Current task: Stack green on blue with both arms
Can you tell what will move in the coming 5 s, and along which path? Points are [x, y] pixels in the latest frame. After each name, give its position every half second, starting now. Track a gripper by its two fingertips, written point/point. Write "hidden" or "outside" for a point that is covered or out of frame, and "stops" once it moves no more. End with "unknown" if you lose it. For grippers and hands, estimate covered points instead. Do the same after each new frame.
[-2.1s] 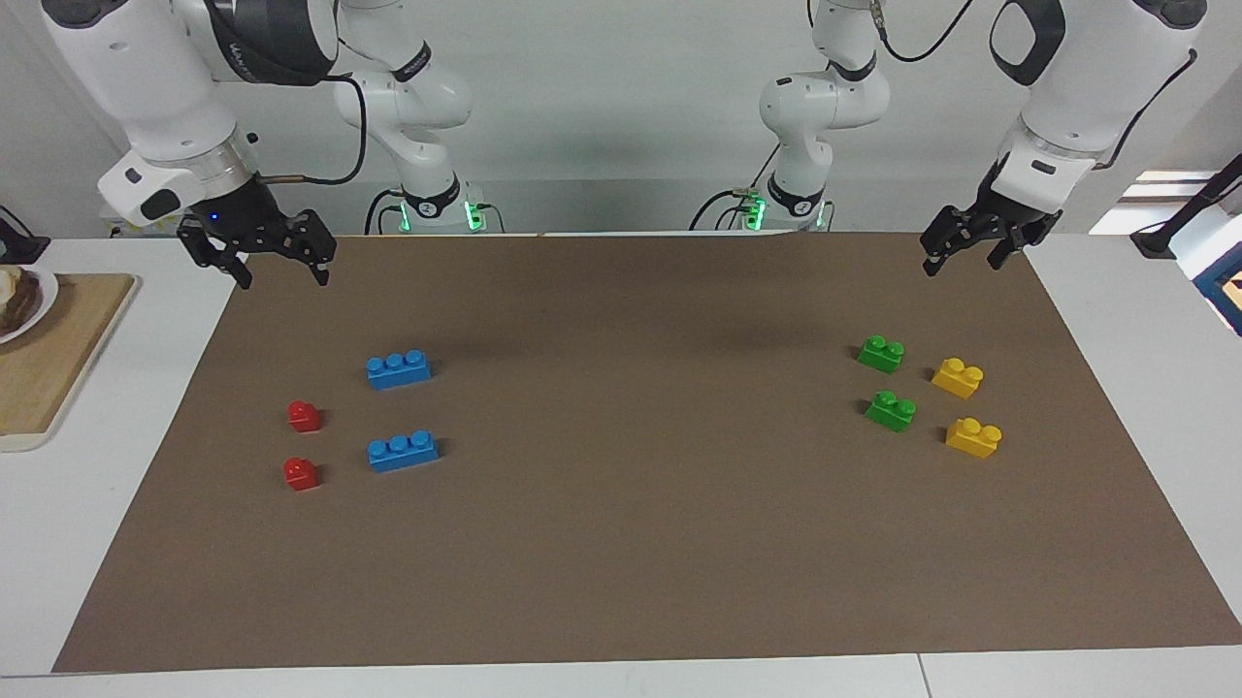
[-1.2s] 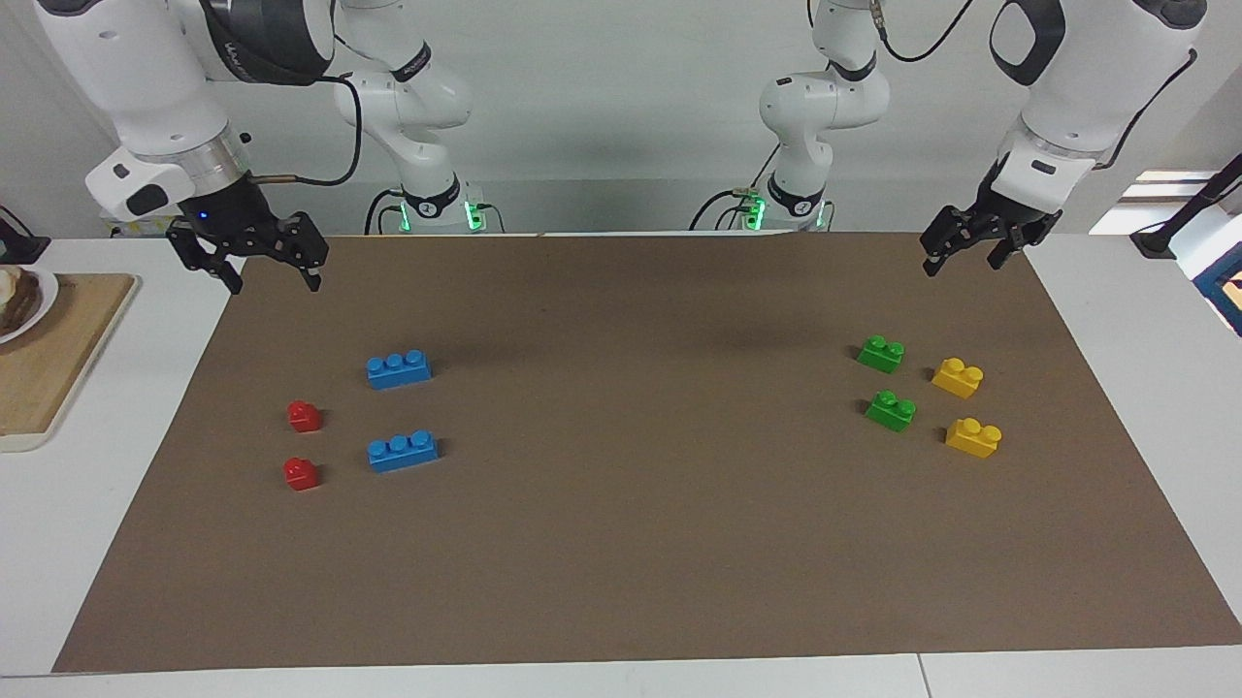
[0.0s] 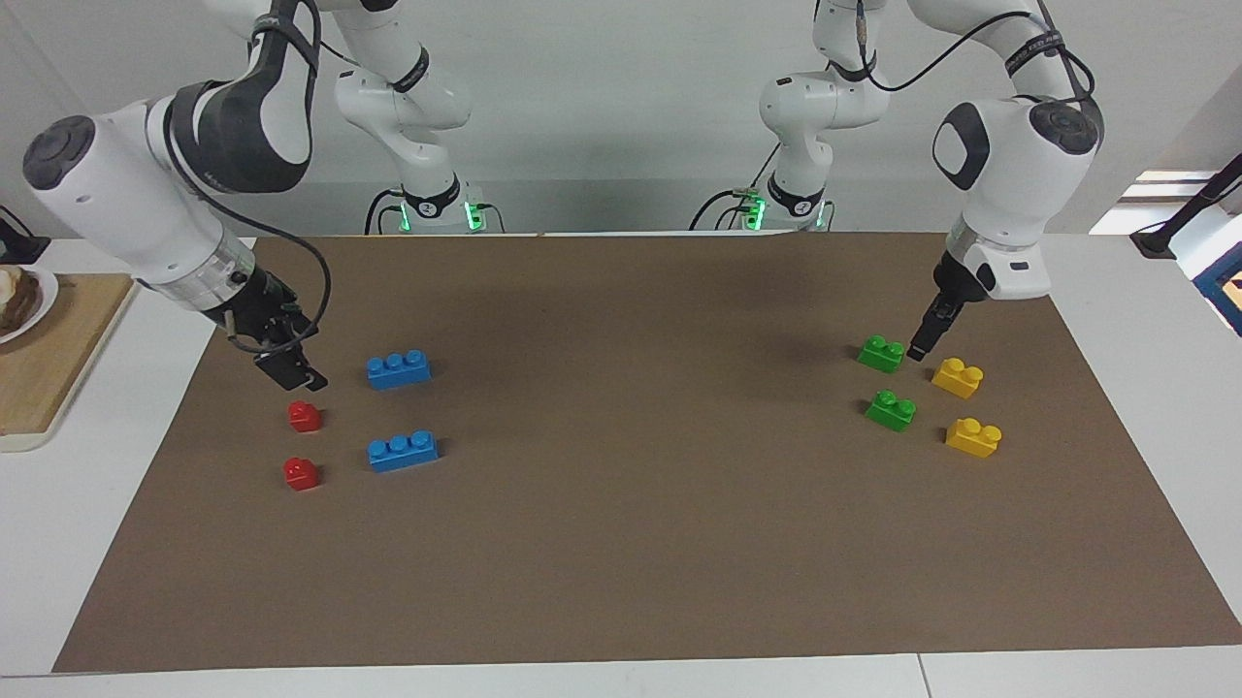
long blue brick: [402, 452] [402, 452] [402, 452] [402, 452] [402, 452] [402, 452] [402, 452] [404, 452] [423, 450] [504, 437] [657, 403]
green brick: [891, 411] [891, 411] [891, 411] [891, 411] [891, 411] [891, 411] [891, 411] [891, 411] [892, 410] [902, 401] [853, 371]
robot's left gripper: [918, 352]/[940, 318] [908, 401]/[921, 362] [900, 416]/[911, 376] [894, 431]/[901, 390] [893, 434]/[901, 393] [901, 436]/[906, 396] [899, 438]/[904, 397] [899, 429]/[901, 414] [902, 432]/[904, 416] [924, 415]/[925, 398] [858, 390]/[857, 371]
robot's right gripper: [311, 335]/[322, 382] [341, 374]/[340, 427] [357, 404]/[355, 457] [369, 425]/[364, 478] [387, 438]/[382, 489] [395, 441]/[391, 491] [391, 440]/[389, 489] [397, 447]/[396, 477] [418, 453]/[416, 472] [543, 428]/[541, 448] [658, 399]/[658, 416]

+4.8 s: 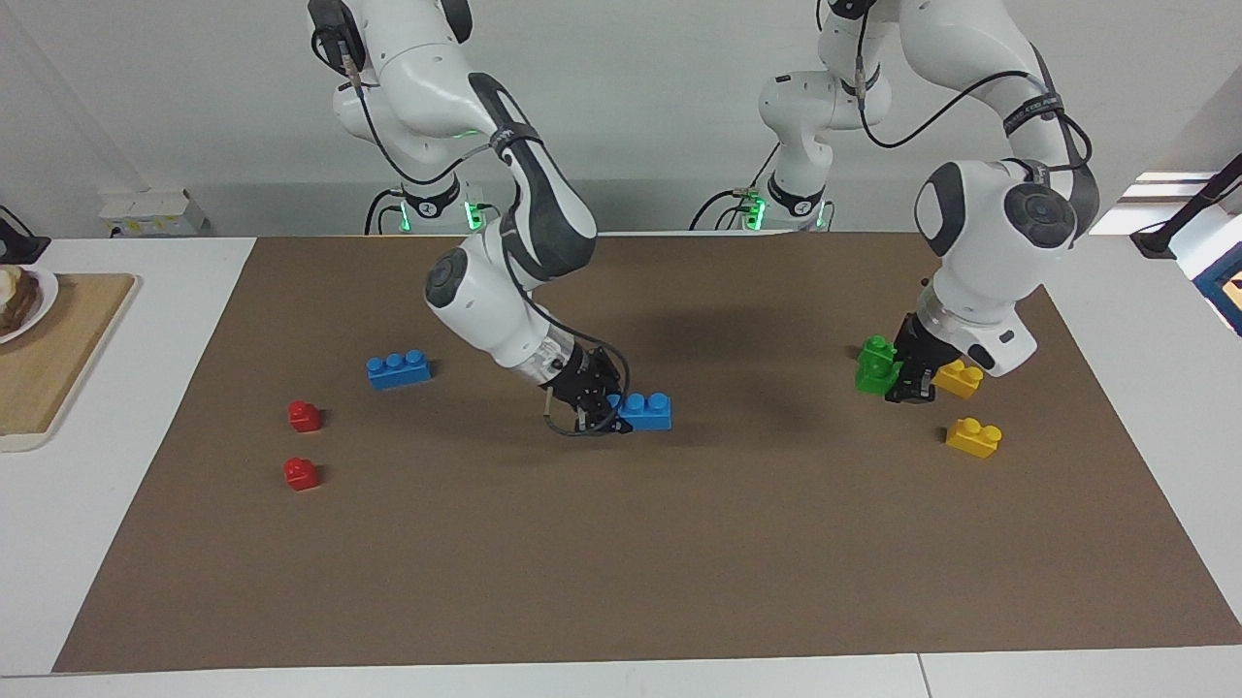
long blue brick: [639, 413] [681, 389] [685, 380] [675, 380] [673, 380] stops
green brick: [879, 376] [814, 364] [745, 351] [716, 349] [706, 351] [695, 356] [685, 362] [680, 368] stops
robot's left gripper: [897, 399]/[895, 381] [798, 379]/[796, 360] [762, 369]/[757, 351] [734, 368]/[730, 351] [715, 367]/[712, 351] [709, 373]/[706, 358] [700, 379]/[697, 364] [694, 388]/[690, 374] [697, 394]/[692, 371] [734, 388]/[727, 346] [827, 372]/[828, 328]
robot's right gripper: [625, 413]/[624, 432] [679, 382]/[681, 399] [675, 380]/[676, 396] [666, 379]/[667, 395] [664, 378]/[665, 395] [663, 380]/[664, 396] [660, 384]/[660, 399] [660, 384]/[660, 400] [659, 384]/[659, 401] [631, 389]/[628, 432] [510, 404]/[511, 451]

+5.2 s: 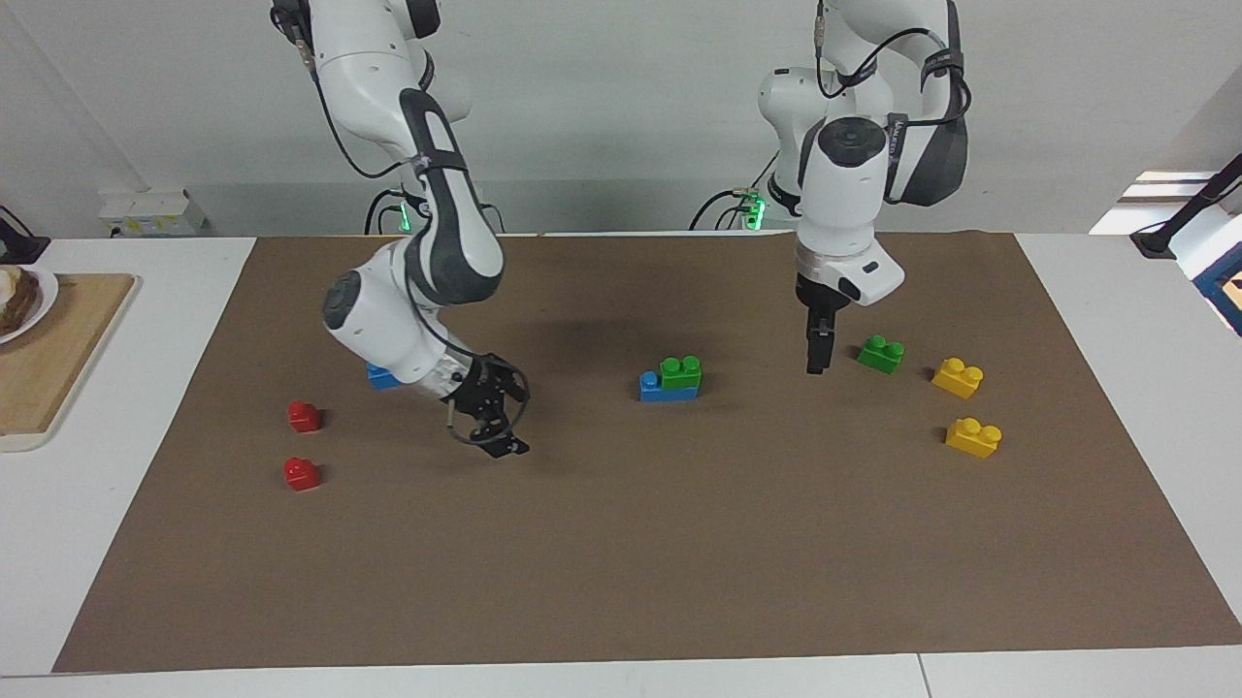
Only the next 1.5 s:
robot's left gripper: [871, 367]/[882, 325] [949, 318]/[997, 295] [945, 292]/[1005, 280] [937, 282]/[999, 273]
robot's right gripper: [452, 404]/[462, 445] [336, 371]/[377, 392] [269, 291]/[339, 290] [275, 283]/[345, 281]

